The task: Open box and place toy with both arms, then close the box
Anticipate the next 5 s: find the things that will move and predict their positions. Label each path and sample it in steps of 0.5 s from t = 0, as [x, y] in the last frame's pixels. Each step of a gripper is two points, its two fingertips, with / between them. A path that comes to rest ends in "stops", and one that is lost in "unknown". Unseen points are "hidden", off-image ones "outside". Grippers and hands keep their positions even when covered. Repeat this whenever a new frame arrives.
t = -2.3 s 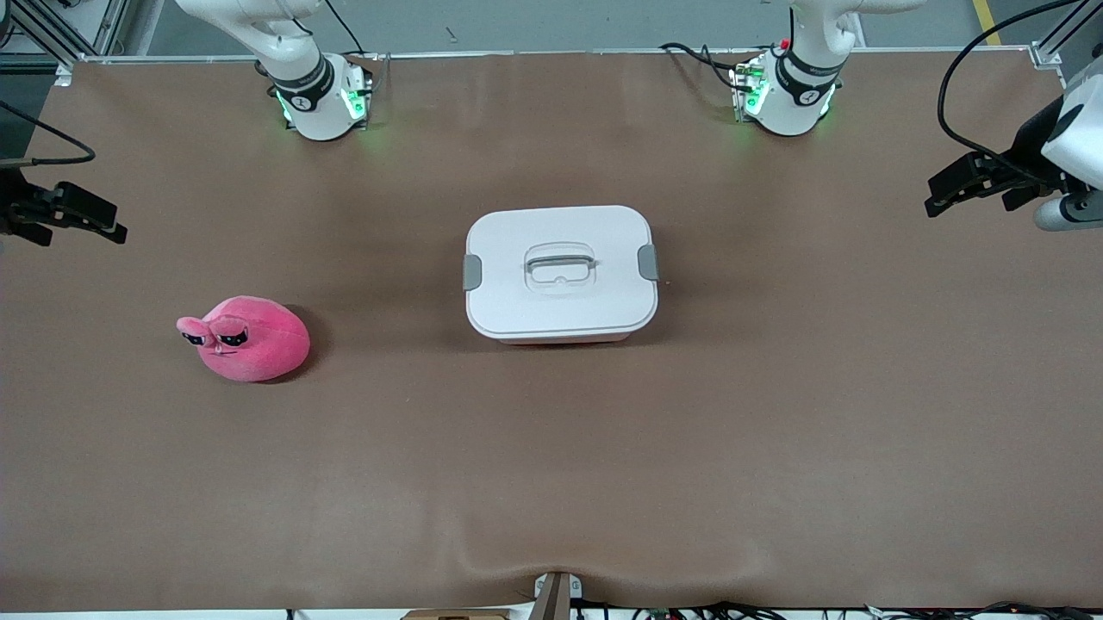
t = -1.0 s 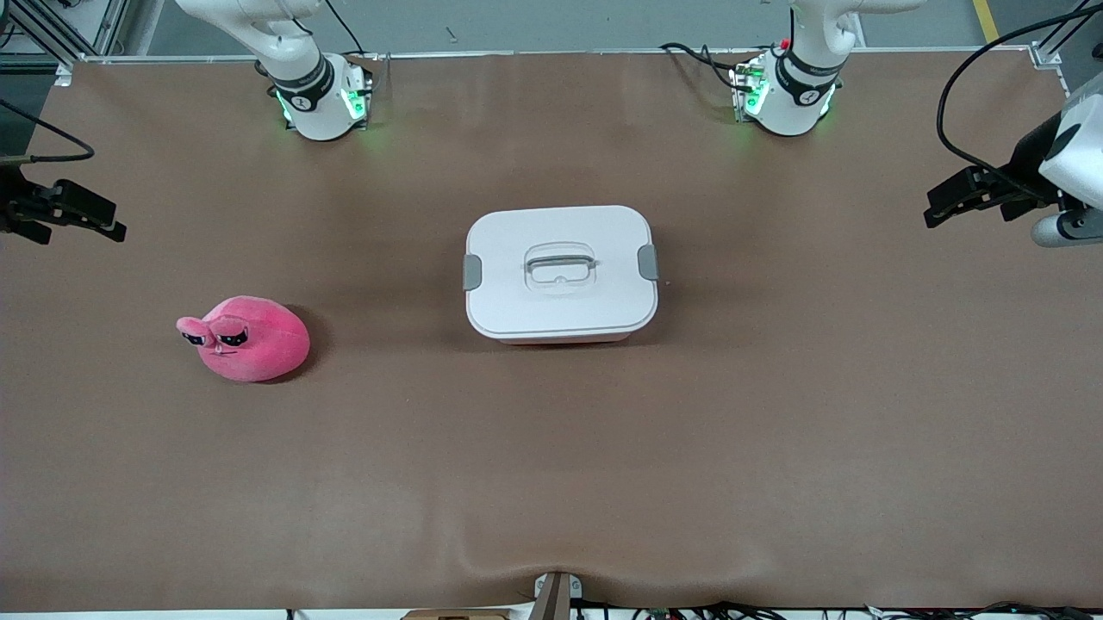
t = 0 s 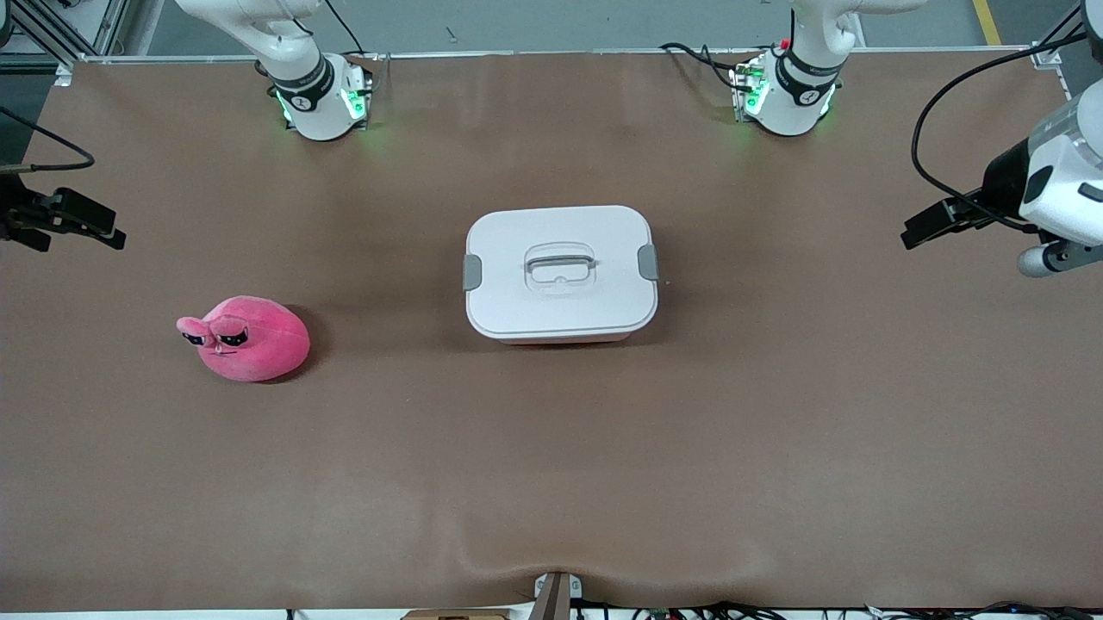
robot's left gripper: [907, 243]/[970, 224] [854, 244]/[911, 214] [816, 247]/[868, 211] [769, 251]/[813, 208] [703, 255]/[740, 207] [655, 264]/[682, 214] [617, 266]/[636, 215] [587, 280]/[597, 229] [558, 277]/[562, 229] [553, 271]/[554, 223] [563, 273]/[561, 227]
robot's right gripper: [50, 245]/[120, 243] [50, 245]/[120, 243] [66, 253]/[134, 250] [107, 274]/[172, 270] [114, 260]/[175, 257] [138, 294]/[196, 287] [165, 309]/[218, 289] [194, 320]/[244, 296] [198, 327]/[248, 303] [206, 334]/[254, 310] [212, 334]/[260, 310]

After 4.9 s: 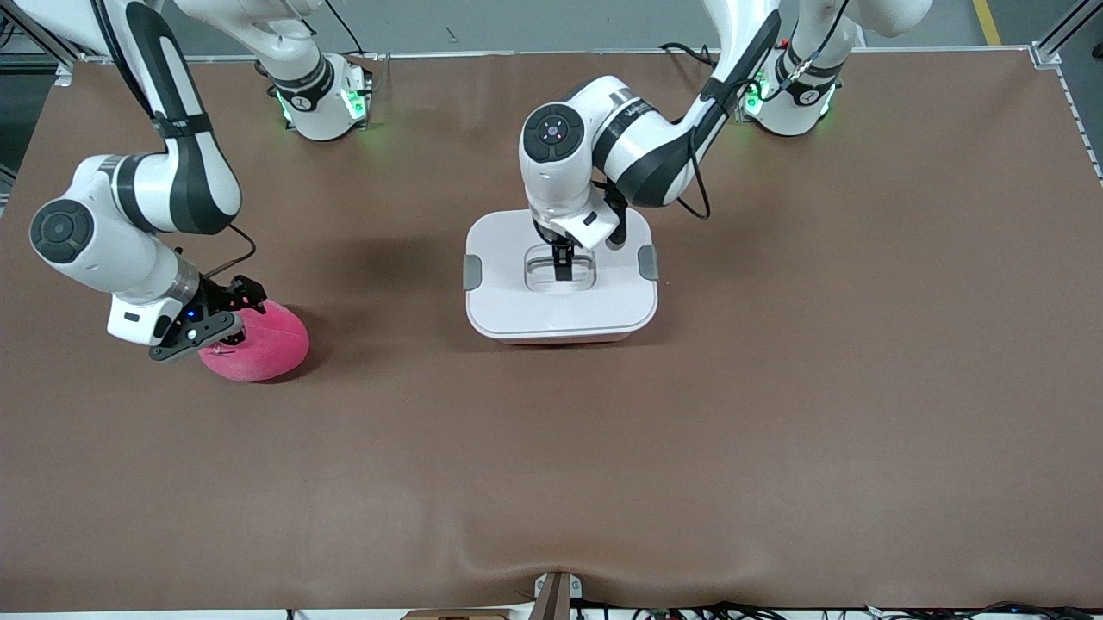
white box lid with handle: [560, 272] [560, 272] [561, 268] [564, 261] [566, 255] [583, 256] [609, 262] [652, 272] [708, 285] [760, 297] [800, 305]
pink plush toy: [248, 339] [248, 339] [253, 338] [254, 346] [248, 353] [259, 358] [298, 353] [338, 339] [387, 307] [441, 268] [465, 255]
robot's left gripper: [563, 272]/[562, 226] [557, 264]/[556, 237] [555, 256]/[555, 252] [556, 255]/[555, 251] [560, 247]/[560, 243] [576, 248]/[576, 244] [602, 252]/[602, 248] [648, 267]/[648, 263] [711, 277]/[711, 273] [758, 291]/[758, 286] [804, 302]/[803, 297]
robot's right gripper: [211, 334]/[259, 310] [220, 333]/[262, 312] [230, 335]/[259, 321] [238, 336]/[247, 331] [214, 346]/[220, 340] [234, 347]/[239, 339] [279, 337]/[281, 328] [335, 313]/[334, 305] [405, 282]/[401, 276] [457, 231]/[453, 225] [477, 223]/[473, 217]

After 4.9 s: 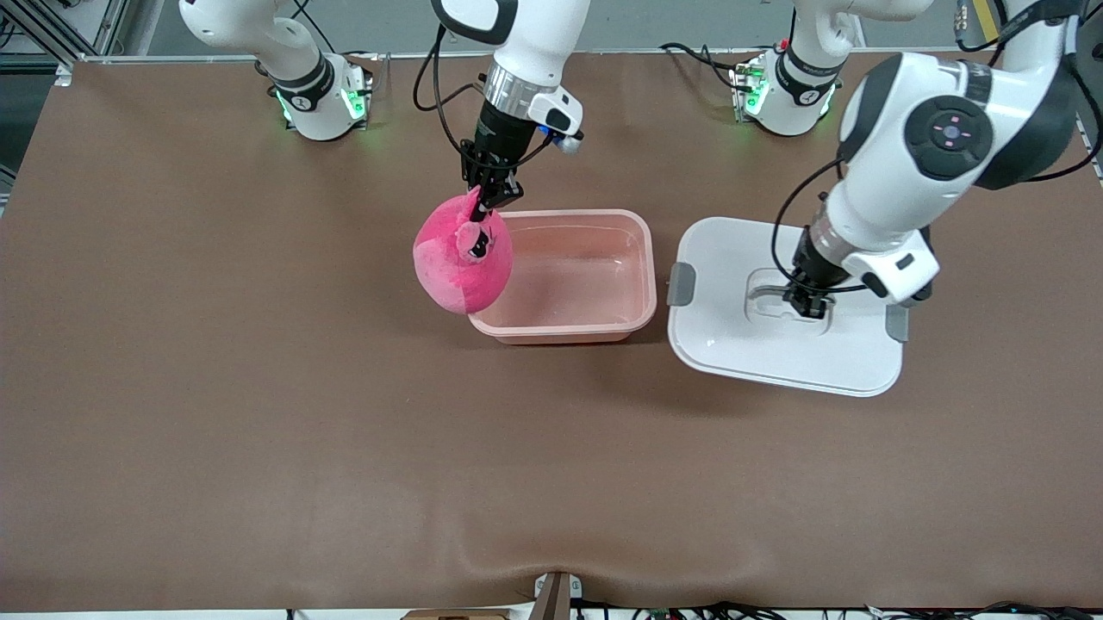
white box lid with handle: [788, 305] [819, 306] [814, 305] [809, 303] [799, 301] [767, 292] [734, 285] [699, 281] [664, 277] [631, 274] [599, 275]
pink plush toy: [464, 253] [488, 263] [532, 274] [552, 284] [555, 284] [555, 284] [555, 284] [555, 284] [555, 284] [555, 284] hidden
robot's left gripper: [791, 299]/[791, 295] [821, 302]/[821, 297] [819, 301]/[818, 296] [815, 300]/[815, 295] [806, 298]/[805, 293] [766, 287]/[766, 282] [734, 280]/[734, 276] [702, 278]/[702, 273] [654, 272]/[654, 268] [629, 269]/[629, 264] [600, 269]/[599, 265]
robot's right gripper: [476, 220]/[471, 214] [493, 228]/[486, 219] [510, 218]/[481, 182] [428, 261]/[422, 214] [322, 287]/[357, 241] [200, 297]/[256, 262] [124, 273]/[187, 248] [103, 245]/[169, 233] [79, 237]/[144, 235] [56, 222]/[122, 220] [42, 224]/[111, 221]

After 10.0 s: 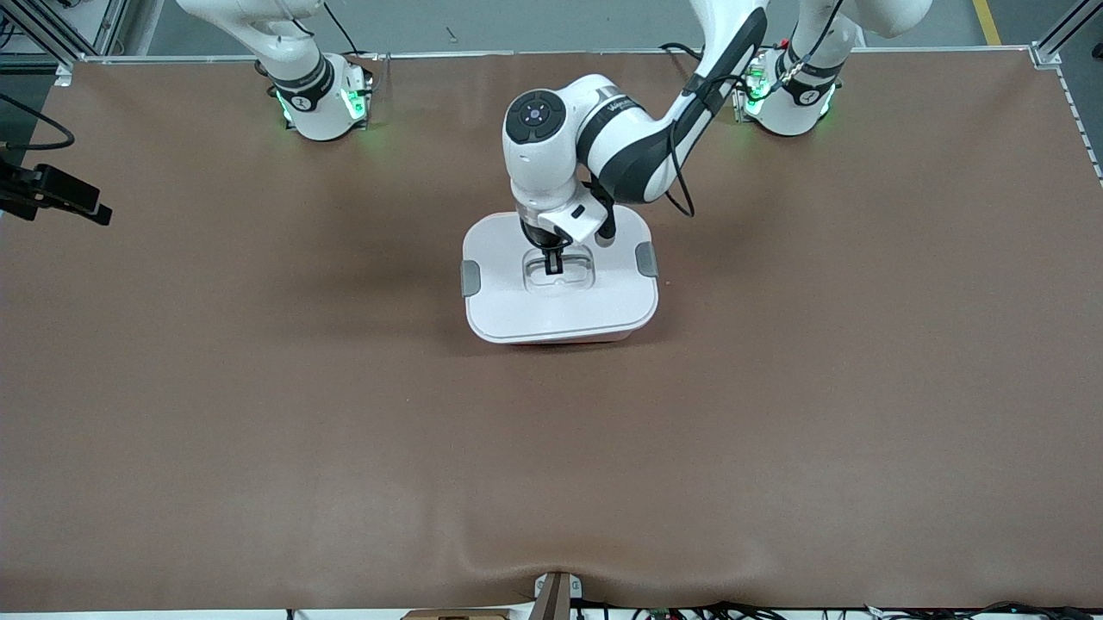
robot's left gripper: [553, 266]/[553, 262] [552, 267]/[551, 256] [557, 273]/[554, 229] [586, 275]/[588, 226] [621, 293]/[631, 241] [657, 308]/[676, 255] [742, 317]/[777, 268] [815, 319]/[859, 275] [874, 304]/[927, 266] [908, 277]/[971, 247] [929, 244]/[999, 222]

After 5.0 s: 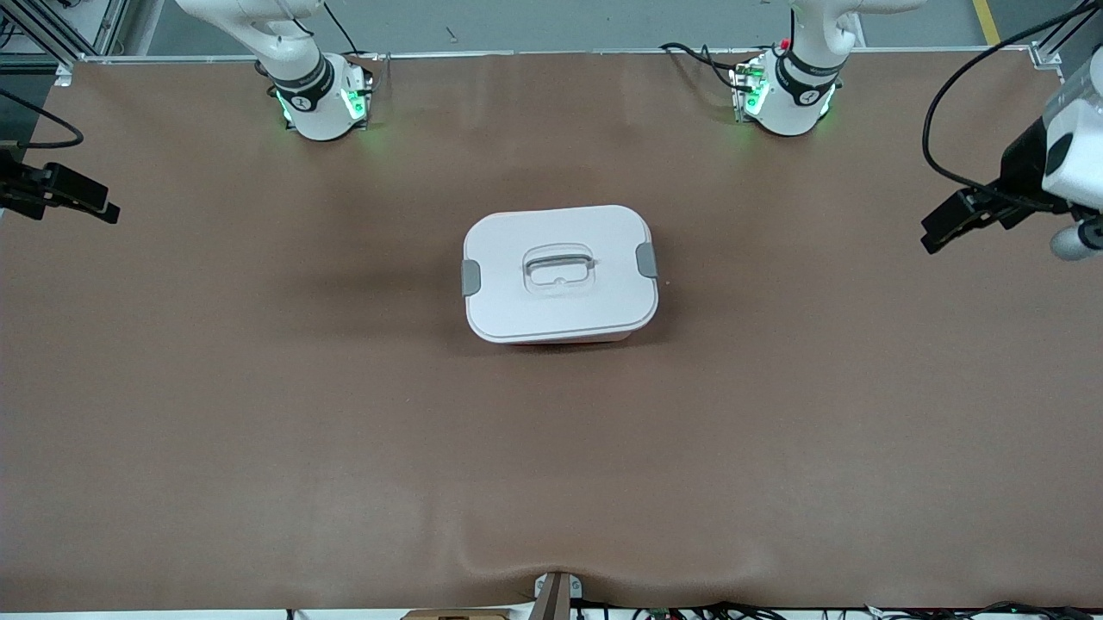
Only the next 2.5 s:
robot's left gripper: [929, 248]/[998, 225] [922, 208]/[994, 190] [912, 203]/[982, 192] [920, 208]/[989, 197] [922, 207]/[992, 201] [937, 209]/[1011, 203]

